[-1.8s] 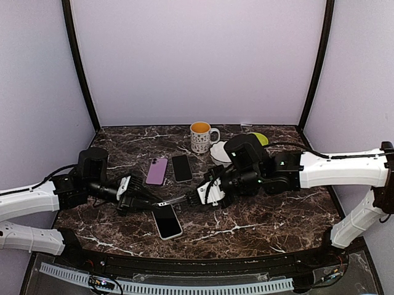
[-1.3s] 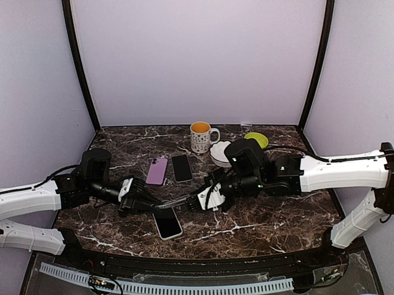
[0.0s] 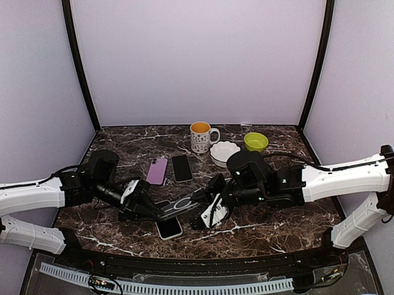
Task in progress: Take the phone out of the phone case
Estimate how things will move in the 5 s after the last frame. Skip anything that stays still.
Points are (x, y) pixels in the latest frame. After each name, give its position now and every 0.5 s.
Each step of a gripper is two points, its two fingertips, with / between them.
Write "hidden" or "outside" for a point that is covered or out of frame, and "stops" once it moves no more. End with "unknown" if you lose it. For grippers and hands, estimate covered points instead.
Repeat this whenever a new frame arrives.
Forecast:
clear phone case: (179, 206) (170, 201) (166, 199) (167, 201) (167, 203) (167, 205) (170, 207) (173, 209) (176, 219) (179, 228) (177, 226)
black phone: (179, 206) (170, 202) (166, 200) (167, 202) (167, 204) (167, 206) (170, 208) (173, 210) (176, 220) (179, 229) (177, 226)
robot's left gripper: (163, 214)/(160, 220) (160, 194)/(154, 218) (153, 193)/(149, 214) (150, 197)/(147, 210) (149, 201)/(147, 210) (151, 207)/(148, 216) (155, 212)/(151, 220) (157, 213)/(154, 221) (159, 219)/(155, 226) (158, 221)/(153, 232) (154, 211)/(148, 230)
robot's right gripper: (193, 202)/(191, 200) (185, 198)/(184, 195) (185, 196)/(184, 193) (183, 197)/(183, 194) (184, 200)/(183, 197) (186, 204)/(185, 201) (189, 207)/(188, 204) (190, 209)/(189, 205) (193, 212)/(191, 210) (194, 226)/(192, 224) (194, 219)/(192, 217)

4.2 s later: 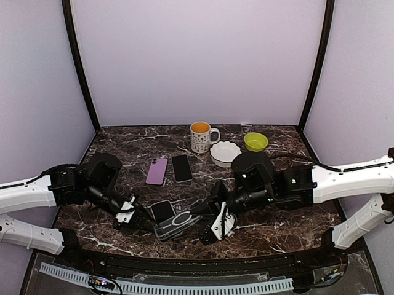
clear phone case: (177, 223) (180, 232) (178, 214) (181, 181) (178, 178) (175, 182) (169, 184) (163, 185) (165, 181) (187, 176) (188, 195)
black phone: (177, 224) (180, 232) (178, 214) (181, 183) (178, 180) (175, 184) (170, 188) (165, 190) (167, 186) (187, 178) (188, 196)
robot's left gripper: (158, 224)/(154, 231) (156, 216)/(148, 236) (153, 208)/(149, 227) (148, 185)/(150, 199) (150, 187)/(151, 199) (151, 187)/(152, 200) (152, 184)/(153, 202) (155, 184)/(157, 204) (153, 184)/(155, 199) (149, 184)/(151, 198) (147, 198)/(147, 207)
robot's right gripper: (193, 217)/(192, 214) (195, 225)/(193, 223) (191, 205)/(189, 202) (197, 182)/(197, 179) (194, 183)/(194, 180) (192, 188)/(192, 184) (192, 188)/(192, 185) (181, 190)/(180, 187) (185, 187)/(185, 183) (208, 178)/(208, 175) (205, 194)/(204, 191)

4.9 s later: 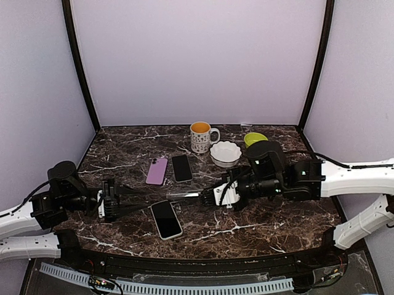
clear phone case: (190, 195) (182, 194) (175, 192) (172, 191) (172, 191) (170, 191) (162, 189) (156, 189) (153, 190) (154, 191) (156, 195)
black phone: (190, 196) (182, 195) (175, 193) (172, 192) (172, 192) (170, 193) (163, 194) (158, 195) (156, 196) (158, 197) (162, 200)
robot's left gripper: (147, 193)/(147, 205) (152, 205)/(151, 216) (152, 201)/(152, 214) (149, 197)/(149, 209) (149, 194)/(150, 208) (150, 193)/(151, 208) (151, 188)/(152, 203) (147, 190)/(149, 201) (147, 193)/(148, 196) (148, 194)/(148, 197) (149, 198)/(149, 201)
robot's right gripper: (206, 193)/(206, 190) (199, 193)/(199, 190) (192, 193)/(191, 189) (191, 192)/(190, 188) (190, 193)/(190, 189) (190, 193)/(190, 189) (181, 194)/(180, 190) (174, 195)/(174, 191) (172, 196)/(171, 192) (172, 212)/(169, 180) (163, 209)/(166, 175)

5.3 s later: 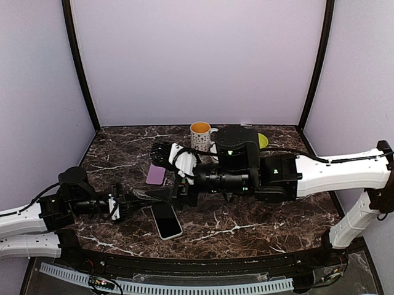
clear phone case: (158, 195) (158, 194) (158, 194) (158, 194) hidden hidden hidden hidden hidden hidden (222, 183)
robot's right gripper: (147, 193)/(154, 164) (143, 200)/(149, 178) (143, 197)/(148, 180) (145, 200)/(148, 186) (146, 200)/(148, 192) (145, 200)/(146, 194) (146, 197)/(146, 195) (146, 198)/(147, 195) (152, 198)/(152, 196) (171, 192)/(171, 190) (212, 166)/(213, 164)

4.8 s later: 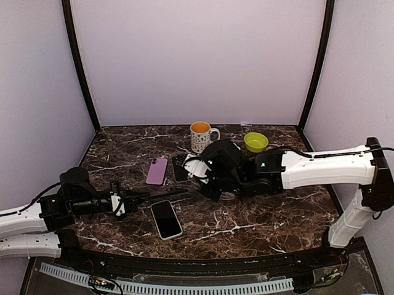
clear phone case: (212, 188) (238, 188) (255, 206) (254, 220) stops
black phone: (163, 195) (163, 194) (163, 194) (163, 194) (165, 196) (167, 198) (168, 199) (168, 199) (172, 193) (191, 177) (204, 170)
robot's left gripper: (149, 194)/(149, 197) (149, 193)/(149, 196) (149, 193)/(149, 196) (149, 193)/(149, 196) (150, 193)/(150, 196) (154, 198)/(154, 201) (155, 198)/(155, 201) (154, 198)/(155, 201) (154, 185)/(155, 211) (150, 173)/(156, 206) (143, 161)/(155, 191)
robot's right gripper: (198, 178)/(199, 176) (237, 162)/(239, 162) (255, 194)/(257, 194) (254, 199)/(259, 200) (247, 175)/(259, 173) (202, 203)/(209, 175) (188, 204)/(188, 189) (185, 199)/(185, 194) (185, 197)/(185, 195) (213, 184)/(214, 183) (208, 183)/(209, 183)

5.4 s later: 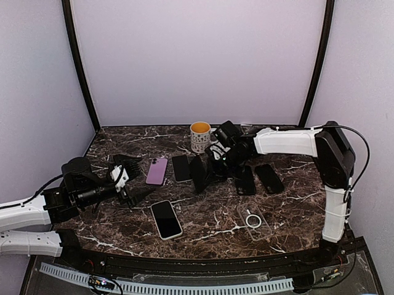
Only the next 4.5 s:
black phone: (199, 174) (200, 174) (193, 175) (185, 173) (185, 169) (185, 169) (185, 170) hidden (185, 170) (185, 170)
black phone with light edge: (182, 168) (181, 168) (175, 168) (167, 168) stops
robot's left gripper: (141, 159)/(154, 188) (141, 160)/(154, 188) (141, 158)/(154, 187) (142, 159)/(154, 187) (142, 159)/(154, 187) (142, 159)/(155, 187) (129, 148)/(146, 173) (115, 137)/(137, 159) (112, 135)/(135, 156) (111, 134)/(134, 156)
robot's right gripper: (205, 182)/(207, 182) (207, 183)/(208, 183) (198, 182)/(200, 183) (189, 179)/(190, 180) (187, 174)/(192, 177) (191, 175)/(201, 178) (179, 178)/(199, 176) (158, 214)/(184, 206) (153, 234)/(178, 224) (157, 232)/(182, 221)

